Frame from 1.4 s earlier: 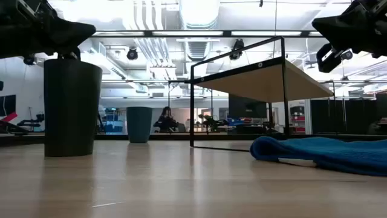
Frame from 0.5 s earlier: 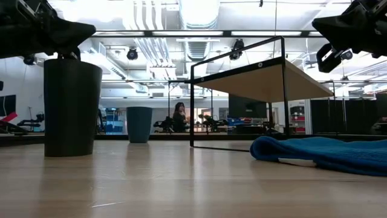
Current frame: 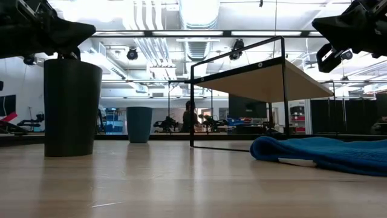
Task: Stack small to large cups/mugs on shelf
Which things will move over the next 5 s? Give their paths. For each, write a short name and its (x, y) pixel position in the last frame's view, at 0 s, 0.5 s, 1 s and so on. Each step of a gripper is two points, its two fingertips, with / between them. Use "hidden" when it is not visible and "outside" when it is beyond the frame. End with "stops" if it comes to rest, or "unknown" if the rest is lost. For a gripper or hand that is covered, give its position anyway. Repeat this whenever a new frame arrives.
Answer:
robot's left gripper: (93, 30)/(93, 30) (93, 30)/(93, 30) (93, 30)/(93, 30) (95, 32)/(95, 32) outside outside outside outside outside outside outside
robot's right gripper: (313, 23)/(313, 23) (313, 23)/(313, 23) (313, 22)/(313, 22) (305, 27)/(305, 27) outside outside outside outside outside outside outside

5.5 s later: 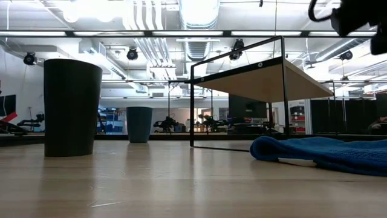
yellow mug: hidden hidden hidden hidden hidden (302, 1) (282, 10) (264, 31) (262, 39) (261, 45) (260, 46)
robot's right gripper: outside outside outside outside outside outside (275, 4)/(275, 4) (255, 27)/(255, 27) (253, 39)/(253, 39) (252, 44)/(251, 44) (250, 52)/(248, 53)

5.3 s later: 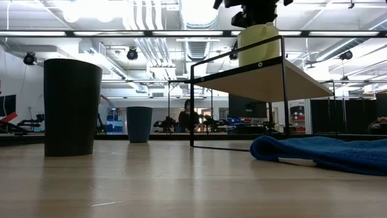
blue cup: (139, 125) (139, 125) (139, 125) (139, 125) (139, 125) (139, 125) (139, 125) (139, 125) (138, 123) (137, 112) (158, 58)
robot's left gripper: outside outside outside (148, 10)/(151, 5) (150, 60)/(154, 57) (152, 95)/(156, 94) (149, 105)/(153, 105) (148, 108)/(153, 108) (147, 112)/(149, 112) (148, 99)/(148, 99) (165, 37)/(165, 37)
robot's right gripper: (254, 48)/(252, 49) (249, 34)/(247, 35) outside outside outside outside stops

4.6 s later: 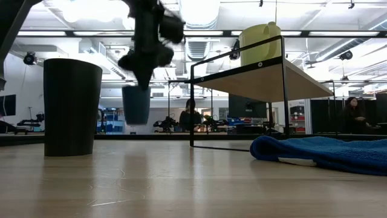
blue cup: (136, 105) (163, 46) (204, 33) (227, 22) (246, 5) hidden hidden (211, 97) (217, 103) (227, 112) (227, 113)
robot's left gripper: (148, 90)/(148, 90) (168, 29)/(168, 29) (203, 14)/(203, 14) (230, 1)/(230, 1) outside outside outside (220, 35)/(220, 35) (223, 72)/(223, 72) (242, 81)/(247, 75) (253, 56)/(265, 40)

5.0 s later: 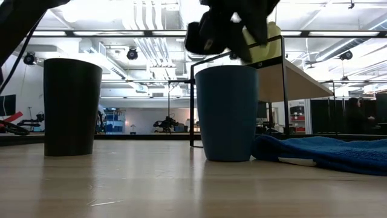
blue cup: (227, 113) (227, 113) (227, 113) (227, 113) (227, 113) (257, 85) (303, 45) (322, 31) (312, 36) (296, 47) (289, 51)
folded blue towel: (323, 155) (323, 155) (323, 155) (323, 155) (323, 155) (332, 154) (343, 152) stops
robot's left gripper: (253, 56)/(265, 40) outside outside outside outside outside outside stops
robot's right gripper: outside outside outside (254, 42)/(241, 50) (240, 79)/(230, 82) (271, 71)/(271, 71) (333, 2)/(333, 2) (349, 0)/(349, 0) (311, 14)/(311, 14) (293, 36)/(293, 36) (286, 38)/(286, 38)

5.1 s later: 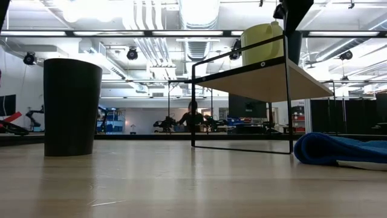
blue cup: (288, 51) (285, 52) (281, 55) stops
tall black cup: (71, 107) (71, 107) (71, 107) (71, 107) (71, 107) (71, 107) (71, 107) (86, 103) (159, 87) (225, 72) (253, 66)
robot's left gripper: outside outside outside outside outside (72, 33)/(84, 30) (85, 60)/(97, 58) (80, 79)/(90, 78) (153, 37)/(153, 37) (235, 16)/(235, 16) (246, 19)/(246, 19)
robot's right gripper: (285, 39)/(285, 39) (284, 40)/(284, 40) (280, 43)/(279, 44) (282, 39)/(281, 40) outside outside outside stops

